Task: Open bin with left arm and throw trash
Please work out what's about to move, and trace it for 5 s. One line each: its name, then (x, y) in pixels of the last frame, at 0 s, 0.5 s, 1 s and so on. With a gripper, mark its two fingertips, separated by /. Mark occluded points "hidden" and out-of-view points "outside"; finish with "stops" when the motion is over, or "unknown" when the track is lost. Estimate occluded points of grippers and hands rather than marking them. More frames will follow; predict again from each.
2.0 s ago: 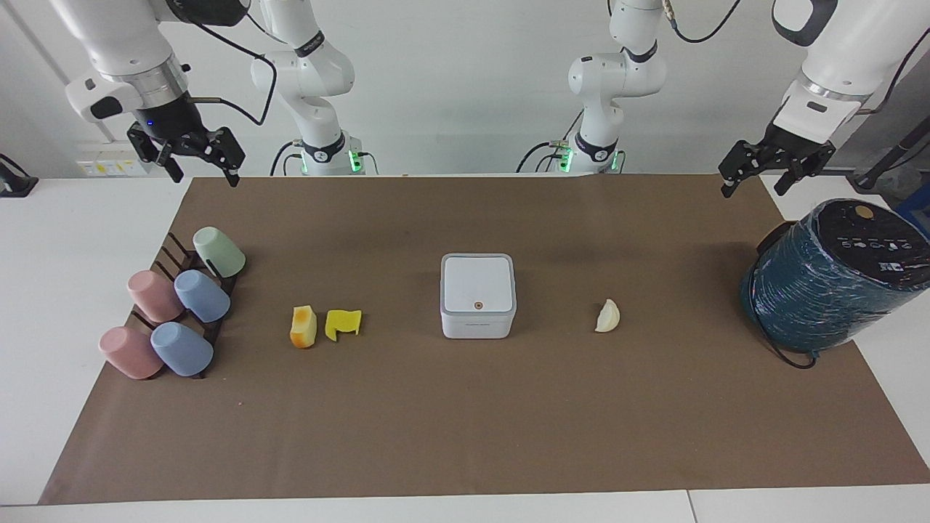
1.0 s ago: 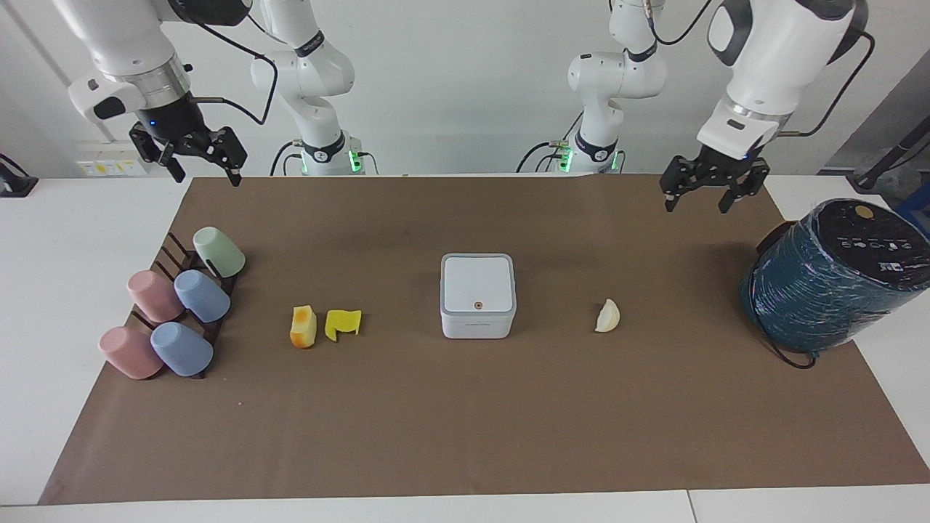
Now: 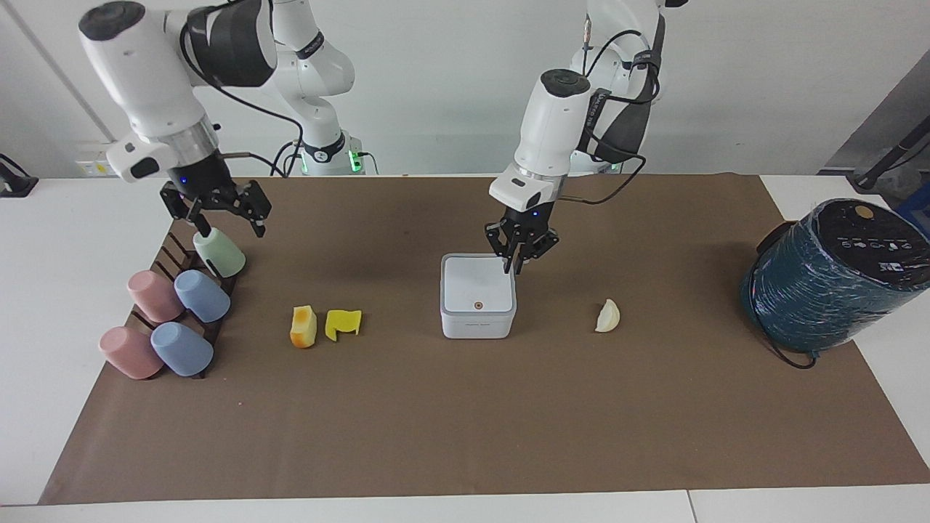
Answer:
yellow-orange food chunk: (302, 327) (302, 327) (302, 327) (300, 324) (331, 292) (425, 277) (482, 277) (476, 278) (467, 280) (478, 293) (485, 295)
cream-colored wedge: (607, 315) (607, 315) (607, 315) (607, 315) (607, 315) (607, 315) (608, 316) (611, 316) (617, 308) (615, 295) (558, 285)
robot's left gripper: (505, 271)/(516, 272) (478, 295)/(478, 295) (479, 300)/(480, 300) (517, 245)/(518, 245) (572, 269)/(574, 269) (611, 293)/(645, 296) (593, 317)/(632, 321) (601, 322)/(616, 324) (614, 313)/(620, 314) (624, 299)/(630, 299) (558, 289)/(564, 290)
robot's right gripper: (210, 235)/(260, 234) (251, 317)/(297, 312) (290, 338)/(324, 332) (298, 336)/(302, 335) (322, 297)/(325, 297) (423, 284)/(426, 284) (481, 285)/(483, 286) (471, 284)/(488, 286) (459, 279)/(496, 281) (467, 279)/(506, 276) (400, 310)/(444, 303)

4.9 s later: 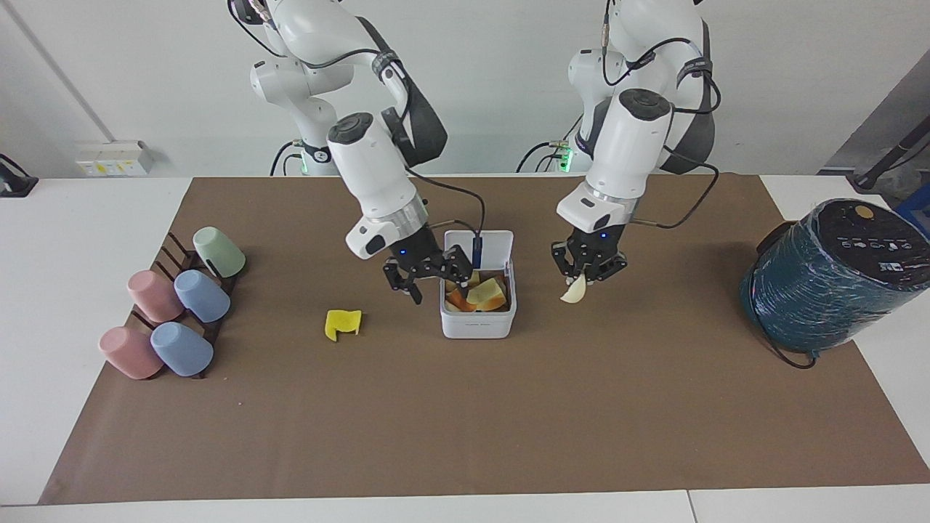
bright yellow scrap: (343, 323) (343, 323) (343, 323) (343, 325) (353, 315) (401, 298) (454, 288) (471, 288) stops
cream-colored wedge: (574, 288) (503, 278) (468, 260) (455, 294) stops
robot's left gripper: (574, 291)/(580, 292) (500, 280)/(506, 281) (462, 266)/(486, 273) (466, 257)/(509, 268) (536, 268)/(580, 271) (629, 253)/(675, 253) (676, 234)/(724, 234) (709, 221)/(760, 220) (681, 222)/(732, 224) (707, 216)/(757, 215) (718, 208)/(768, 207)
robot's right gripper: (424, 300)/(466, 295) (324, 335)/(367, 323) (313, 336)/(353, 323) (324, 336)/(352, 327) (339, 327)/(340, 327) (394, 297)/(396, 297) (467, 279)/(470, 279) (454, 278)/(481, 276) (389, 293)/(435, 291) (273, 254)/(323, 259) (237, 213)/(288, 222)

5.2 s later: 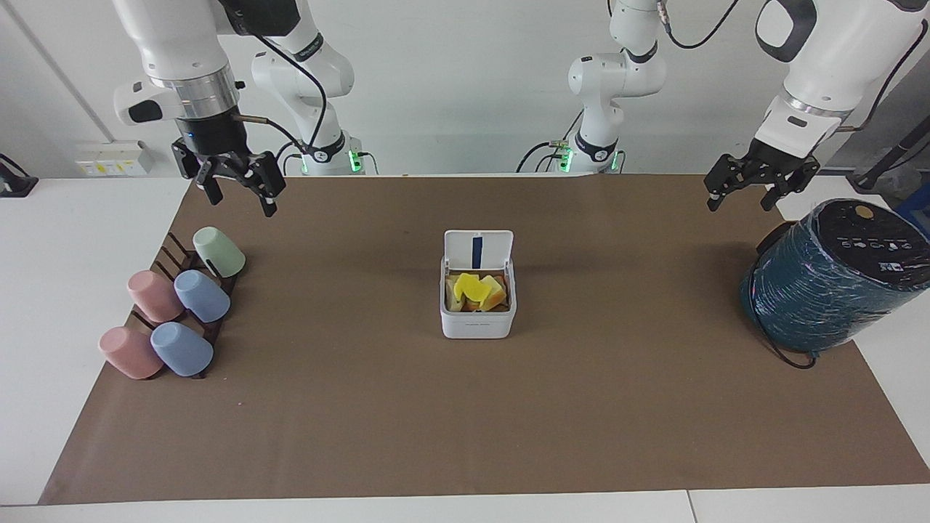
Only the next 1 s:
robot's right gripper: (220, 202)/(270, 213) (166, 188)/(217, 195) (150, 180)/(202, 185)

